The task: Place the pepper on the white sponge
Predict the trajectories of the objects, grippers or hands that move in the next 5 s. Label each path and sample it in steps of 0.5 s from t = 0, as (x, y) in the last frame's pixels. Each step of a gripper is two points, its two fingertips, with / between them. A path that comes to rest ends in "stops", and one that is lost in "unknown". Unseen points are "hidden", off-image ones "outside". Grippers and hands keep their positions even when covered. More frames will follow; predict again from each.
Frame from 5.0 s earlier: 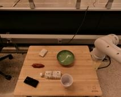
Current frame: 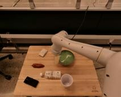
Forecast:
robot's right gripper: (56, 64)/(50, 53) (51, 64)/(46, 54) (48, 65)/(43, 55) (46, 65)/(40, 55) (46, 66)/(40, 57) (45, 67)/(39, 58) (45, 68)/(39, 58) (45, 68)/(39, 59) (45, 68)/(39, 59) stops

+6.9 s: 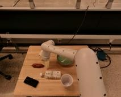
dark red pepper: (38, 66) (38, 66) (38, 66) (37, 65) (35, 64) (32, 63) (30, 61) (32, 59) (34, 58) (37, 56) (41, 55)
robot's right gripper: (46, 68)/(40, 60) (44, 70)/(37, 63) (41, 70)/(37, 65) (40, 67)/(39, 66) (40, 66)/(39, 66) (35, 64)/(35, 63) (33, 60)/(33, 59) (38, 56)/(37, 56) (40, 55)/(39, 54) (42, 54)/(41, 54) (46, 54)/(45, 53)

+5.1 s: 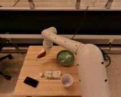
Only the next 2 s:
dark red pepper: (42, 55) (42, 52) (42, 50) (43, 49) (43, 49)
robot's right gripper: (46, 54)/(46, 53) (46, 51)/(46, 50) (46, 49)/(46, 49) (47, 49)/(46, 48) (47, 49)/(47, 48)

